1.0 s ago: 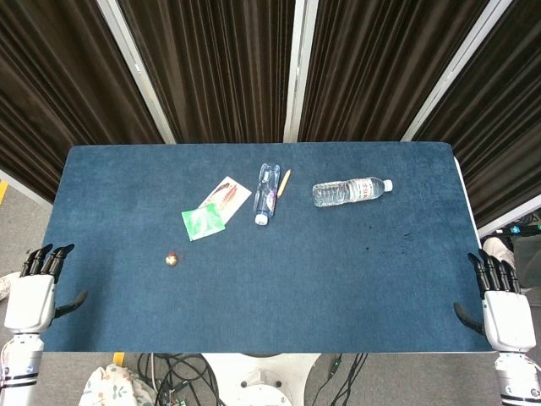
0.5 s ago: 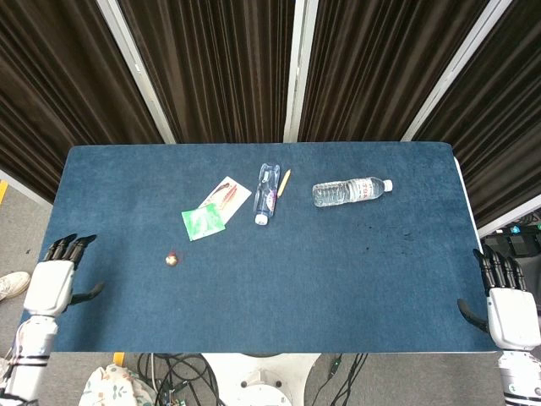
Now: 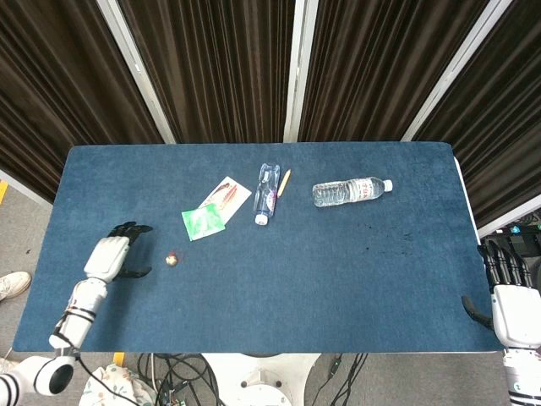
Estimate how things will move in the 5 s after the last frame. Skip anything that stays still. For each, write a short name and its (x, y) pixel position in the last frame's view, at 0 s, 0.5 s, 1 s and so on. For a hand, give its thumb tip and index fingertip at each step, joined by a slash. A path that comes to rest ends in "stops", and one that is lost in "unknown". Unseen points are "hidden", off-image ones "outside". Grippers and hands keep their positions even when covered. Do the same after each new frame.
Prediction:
small gold bell with red string: (172, 259) (172, 259) (172, 259) (172, 259) (172, 259) (172, 259) (172, 258) (169, 253) (161, 246) (164, 247) (164, 244)
left robot hand: (150, 269)/(152, 228) (165, 268)/(167, 241) (171, 263)/(173, 246) (170, 262)/(172, 252) (170, 261)/(172, 253) (170, 260)/(172, 254) (169, 259)/(172, 252) (165, 255)/(167, 247) (158, 249)/(158, 243) (161, 250)/(160, 243) (160, 245)/(159, 237)

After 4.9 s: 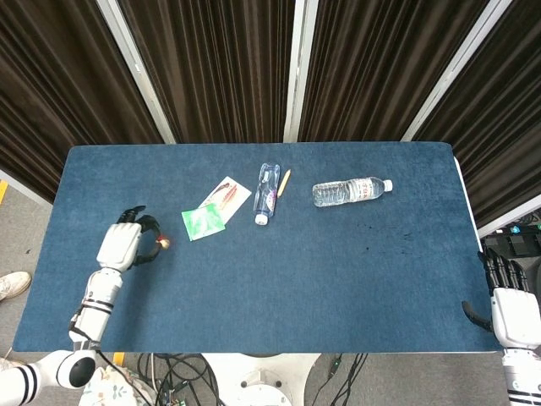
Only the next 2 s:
small gold bell with red string: (164, 243) (166, 248) (164, 253) stops
left robot hand: (160, 244)/(159, 236) (162, 250)/(161, 242) (160, 253)/(159, 247) (158, 255)/(157, 249) (160, 255)/(163, 244)

